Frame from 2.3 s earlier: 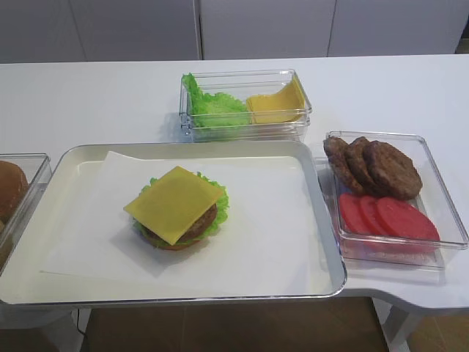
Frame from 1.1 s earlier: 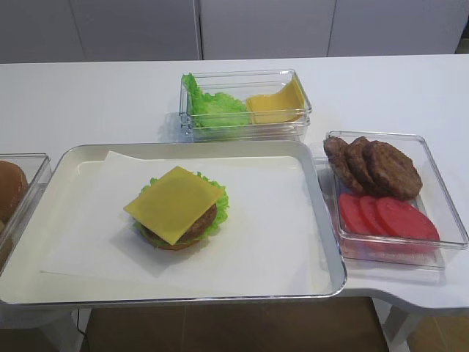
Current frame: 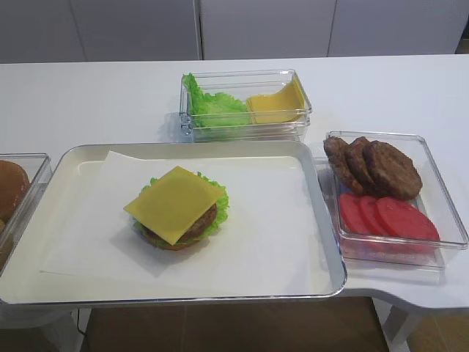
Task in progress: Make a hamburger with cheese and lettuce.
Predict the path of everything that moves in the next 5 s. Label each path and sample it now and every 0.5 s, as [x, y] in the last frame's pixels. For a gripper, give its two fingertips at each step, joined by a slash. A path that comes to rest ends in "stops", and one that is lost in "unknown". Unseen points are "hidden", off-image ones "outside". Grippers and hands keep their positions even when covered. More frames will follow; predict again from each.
sesame top bun: hidden hidden hidden hidden hidden hidden [1, 87] [54, 96] [70, 101] [80, 111] [98, 123]
robot's left gripper: outside outside outside outside outside outside outside [33, 74]/[38, 73] [42, 76]/[47, 74] [57, 97]/[61, 94] [67, 108]/[71, 104]

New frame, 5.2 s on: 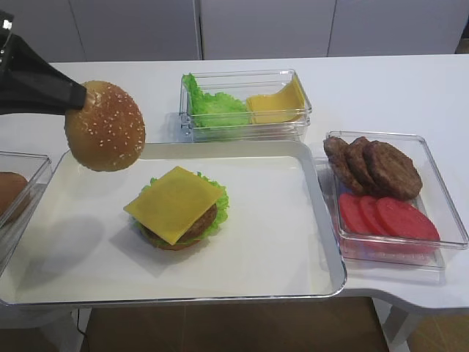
sesame top bun: [105, 126] [135, 134] [177, 155] [177, 166] [176, 179] [180, 176] [183, 174] [184, 179] [185, 182] [186, 181] [188, 177]
burger base with lettuce, patty and cheese: [178, 209] [178, 209] [178, 209] [178, 209] [178, 209] [180, 209] [183, 209] [186, 211] stops
robot's left gripper: [77, 107]/[81, 103] [102, 118]/[105, 115] [153, 137]/[157, 133] [154, 146]/[158, 142] [155, 160]/[159, 156] [157, 154]/[160, 151] [163, 156]/[166, 152] [159, 165]/[163, 160] [155, 170]/[161, 165] [158, 165]/[162, 162] [167, 153]/[169, 151]

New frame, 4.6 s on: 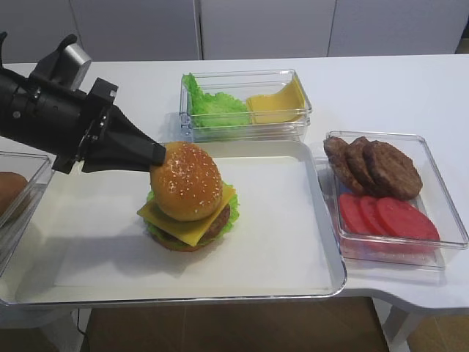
sesame top bun: [186, 181] [188, 176] [191, 171] [193, 168] [194, 173] [196, 178] [197, 180] [196, 185] stops
burger base with lettuce, patty and cheese: [190, 211] [190, 211] [190, 211] [190, 211] [192, 212] [193, 213] [196, 214] [202, 215] stops
white paper sheet: [195, 223] [195, 223] [195, 223] [195, 223] [197, 223] [199, 223] [201, 223] [204, 224] stops
robot's left gripper: [159, 165]/[162, 161] [167, 153]/[169, 151] [172, 142]/[174, 140] [172, 149]/[174, 146] [173, 153]/[175, 150] [168, 164]/[172, 160] [167, 167]/[172, 161] [160, 180]/[166, 173] [157, 184]/[165, 177] stops

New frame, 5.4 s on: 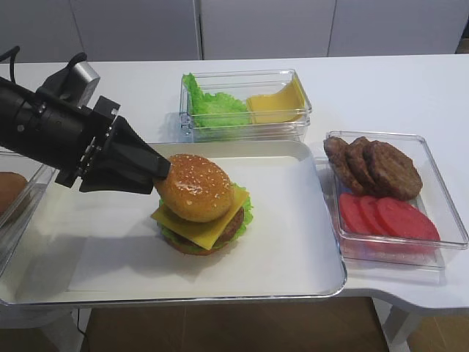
sesame top bun: [193, 188] [197, 190] [201, 191] [197, 200] [195, 203] stops
robot's left gripper: [154, 187]/[167, 175] [153, 189]/[168, 174] [161, 196]/[176, 182] [152, 207]/[171, 193] [148, 204]/[174, 186] [141, 201]/[168, 185] [93, 171]/[118, 160] outside/[33, 168] outside outside outside

